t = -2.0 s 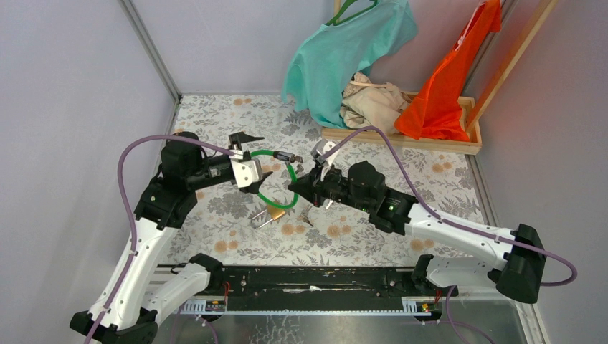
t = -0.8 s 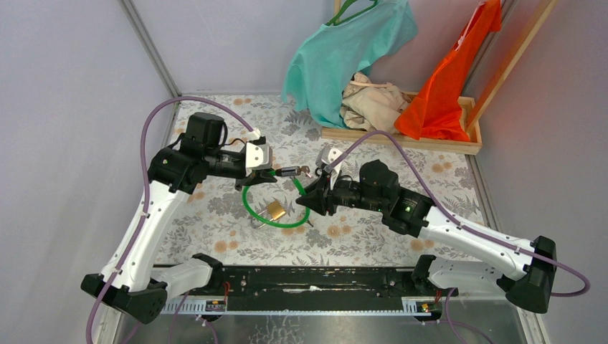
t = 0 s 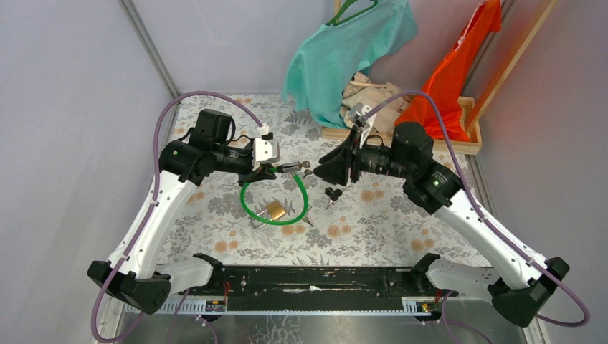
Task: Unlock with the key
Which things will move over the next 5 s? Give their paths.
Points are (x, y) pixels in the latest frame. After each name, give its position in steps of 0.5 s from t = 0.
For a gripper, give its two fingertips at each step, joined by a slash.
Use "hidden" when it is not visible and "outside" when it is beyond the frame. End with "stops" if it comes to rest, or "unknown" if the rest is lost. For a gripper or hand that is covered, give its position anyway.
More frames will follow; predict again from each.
green cable lock: (275, 193) (273, 195) (272, 196) (269, 192) (270, 185) (274, 180) (280, 173) (282, 164) (293, 163) (297, 169) (295, 164)
cable lock keys: (306, 167) (305, 168) (305, 169) (303, 166) (302, 163) (305, 163) (306, 163) (305, 161) (311, 152) (319, 146) (305, 120)
robot's left gripper: (278, 174)/(278, 176) (277, 176)/(277, 177) (276, 177)/(276, 178) (274, 173)/(274, 174) (274, 170)/(275, 171) (278, 165)/(278, 166) (278, 158)/(278, 160) (276, 147)/(276, 149) (284, 143)/(285, 145) (294, 146)/(294, 148) (295, 148)/(295, 150)
robot's right gripper: (314, 170)/(319, 160) (306, 165)/(307, 161) (304, 164)/(304, 163) (302, 161)/(302, 161) (302, 158)/(302, 158) (306, 156)/(306, 156) (307, 158)/(307, 158) (306, 155)/(306, 155) (318, 144)/(323, 145) (326, 163)/(331, 150) (311, 171)/(312, 169)

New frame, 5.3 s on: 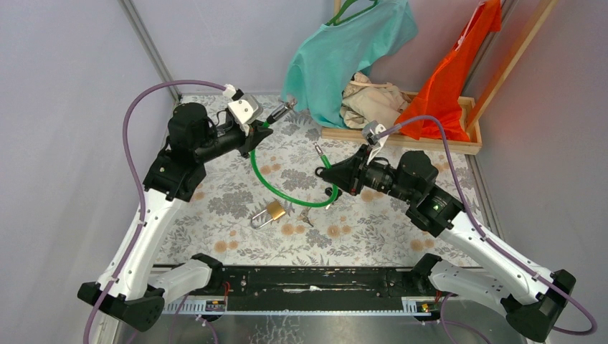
green cable lock: (294, 160) (300, 191) (302, 219) (292, 221) (282, 225) stops
cable lock keys: (294, 102) (292, 145) (286, 180) (282, 179) (278, 180) stops
small silver keys: (306, 216) (306, 216) (306, 216) (306, 216) (306, 216) hidden hidden hidden (304, 211) (291, 220) (280, 229)
robot's left gripper: (273, 127)/(274, 129) (266, 172)/(267, 173) (261, 194)/(262, 195) (255, 192)/(256, 193) (255, 193)/(256, 195) (250, 180)/(256, 186) (249, 158)/(262, 171) (245, 157)/(257, 173) (255, 177)/(260, 196) (268, 188)/(266, 211) (275, 206)/(272, 218)
robot's right gripper: (322, 171)/(323, 170) (345, 196)/(347, 195) (354, 218)/(356, 219) (349, 218)/(372, 221) (316, 203)/(335, 200) (297, 225)/(312, 215) (299, 216)/(307, 210) (306, 213)/(306, 213) (303, 209)/(303, 209) (281, 218)/(281, 218) (275, 225)/(275, 225)

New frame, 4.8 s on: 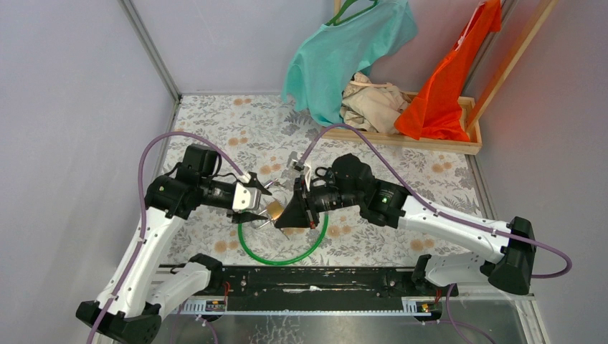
small silver keys: (279, 229) (281, 229) (282, 228) (282, 228) (283, 227) (286, 210) (286, 208) (286, 213) stops
robot's left gripper: (273, 196)/(270, 218) (274, 208)/(272, 219) (273, 214)/(273, 214) (272, 213)/(269, 224) (272, 217)/(271, 221) (272, 221)/(272, 221) (277, 214)/(277, 214) stops
robot's right gripper: (276, 223)/(276, 223) (276, 223)/(276, 223) (276, 224)/(276, 224) (277, 221)/(277, 221) (278, 222)/(278, 222) (282, 221)/(283, 212) (289, 209)/(290, 189) (280, 207)/(281, 201) (284, 208)/(284, 204) (286, 206)/(286, 206) (289, 209)/(289, 209)

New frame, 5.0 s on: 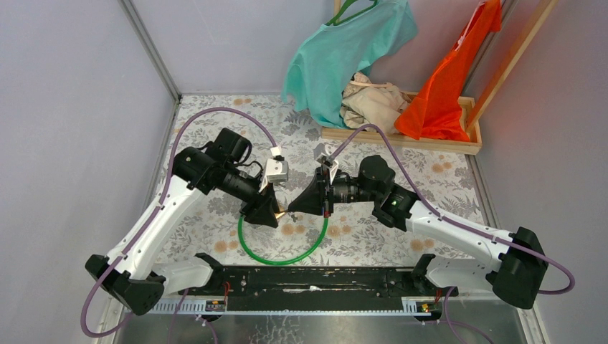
small silver keys: (290, 213) (288, 209) (289, 207) (289, 208) (289, 208) (290, 209) (291, 210) (309, 215) (320, 220) (325, 219) (327, 217)
robot's left gripper: (280, 213)/(279, 225) (284, 212)/(284, 212) (283, 212)/(283, 212) (282, 213)/(282, 213) (282, 213)/(282, 213) (284, 213)/(284, 213) (283, 200)/(283, 220) (263, 203)/(263, 225) (265, 201)/(270, 220) (260, 199)/(264, 216) (255, 223)/(247, 238)
robot's right gripper: (289, 206)/(289, 206) (287, 201)/(288, 199) (292, 203)/(292, 194) (289, 202)/(289, 197) (289, 200)/(289, 200) (290, 201)/(289, 199) (292, 203)/(292, 203) (311, 208)/(311, 208) (322, 215)/(322, 215) (326, 211)/(326, 211) (328, 211)/(328, 211)

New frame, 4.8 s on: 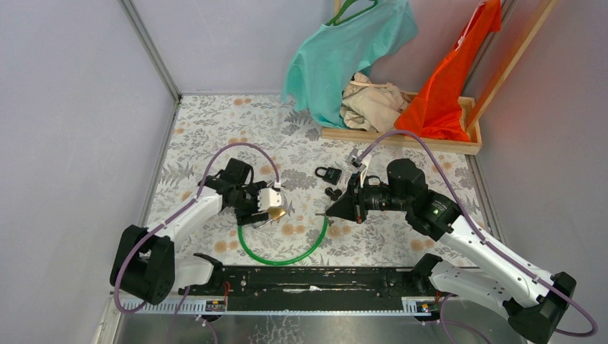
small silver keys: (326, 217) (328, 217) (328, 217) (328, 214) (328, 212) (330, 211) (331, 210) (333, 211) (342, 214) (350, 217) (354, 218)
robot's left gripper: (256, 202)/(257, 222) (255, 223)/(248, 236) (256, 222)/(251, 230) (252, 228)/(250, 231) (255, 219)/(254, 219) (262, 214)/(262, 214) (266, 203)/(265, 208) (273, 193)/(269, 212) (278, 197)/(274, 214) (277, 202)/(274, 216) (272, 202)/(270, 215)
robot's right gripper: (327, 211)/(327, 211) (329, 210)/(329, 210) (329, 210)/(329, 210) (329, 210)/(329, 210) (329, 206)/(329, 206) (331, 205)/(331, 205) (333, 204)/(333, 204) (333, 204)/(333, 204) (343, 206)/(343, 206) (356, 212)/(356, 212) (356, 213)/(356, 213)

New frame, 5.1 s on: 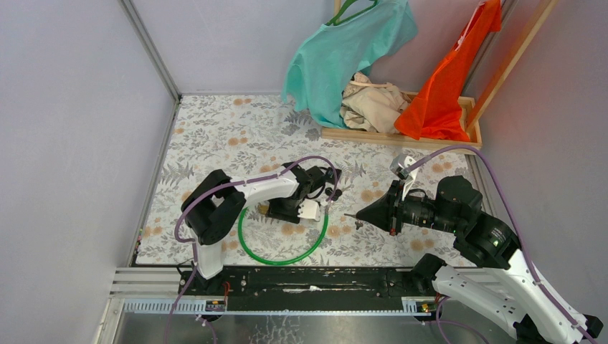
brass padlock: (263, 208) (261, 208) (268, 201) (282, 180) (293, 174) (296, 176) stops
small silver keys: (355, 219) (354, 219) (351, 215) (340, 203) (327, 191) (328, 189) (330, 186) stops
robot's left gripper: (270, 202)/(267, 216) (264, 210)/(264, 212) (274, 195)/(275, 198) (291, 175)/(292, 178) (303, 173)/(302, 176) (304, 174)/(303, 177) stops
robot's right gripper: (357, 213)/(357, 213) (355, 212)/(355, 212) (353, 208)/(353, 208) (338, 195)/(338, 195) (329, 184)/(329, 184) (331, 183)/(331, 183) (332, 177)/(332, 177) (332, 181)/(332, 181) (331, 179)/(331, 179) (328, 178)/(328, 178) (326, 177)/(326, 177)

